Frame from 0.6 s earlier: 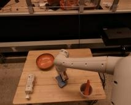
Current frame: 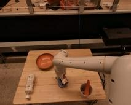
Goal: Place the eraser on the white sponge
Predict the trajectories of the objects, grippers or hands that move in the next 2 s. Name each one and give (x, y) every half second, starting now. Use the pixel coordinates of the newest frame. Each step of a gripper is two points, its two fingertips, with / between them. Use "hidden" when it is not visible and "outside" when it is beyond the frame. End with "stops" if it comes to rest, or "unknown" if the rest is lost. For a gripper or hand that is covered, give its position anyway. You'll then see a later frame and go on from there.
small rectangular eraser: (63, 79) (63, 82) (62, 82) (61, 83) (60, 82)
robot's right gripper: (61, 76)/(59, 76) (60, 77)/(58, 78) (62, 76)/(53, 81) (63, 75)/(51, 82) (64, 74)/(52, 82)

